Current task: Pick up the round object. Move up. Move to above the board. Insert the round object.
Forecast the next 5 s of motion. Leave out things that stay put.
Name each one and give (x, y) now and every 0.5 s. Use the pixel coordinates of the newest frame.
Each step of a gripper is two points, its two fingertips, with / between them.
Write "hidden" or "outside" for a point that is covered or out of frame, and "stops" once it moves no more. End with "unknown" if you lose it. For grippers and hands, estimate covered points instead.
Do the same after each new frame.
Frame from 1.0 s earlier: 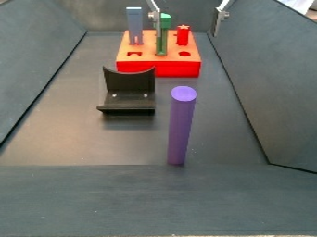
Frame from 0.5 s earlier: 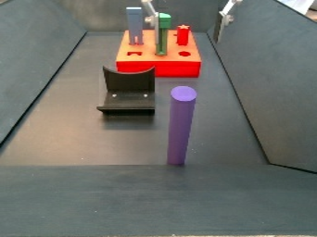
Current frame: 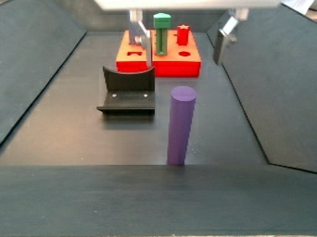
purple cylinder: (181, 125) (181, 125) (181, 125) (181, 125) (178, 125) (177, 124) (179, 124) (173, 120) (180, 96) (162, 59) (149, 26)
gripper: (154, 62)/(212, 61) (153, 86)/(212, 85) (143, 99)/(202, 97) (147, 112)/(204, 109) (149, 118)/(205, 115) (165, 117)/(190, 115) (166, 116)/(191, 114) (162, 112)/(187, 111) (165, 86)/(193, 85) (146, 33)/(178, 35) outside

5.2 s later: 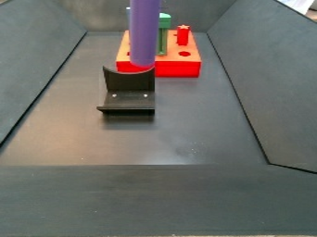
purple cylinder: (145, 15) (158, 2) hidden hidden hidden hidden (161, 0) (159, 6) (159, 12) (161, 16) (162, 21)
gripper: outside outside outside outside outside outside outside outside outside (154, 1)/(167, 2) (156, 11)/(169, 12)

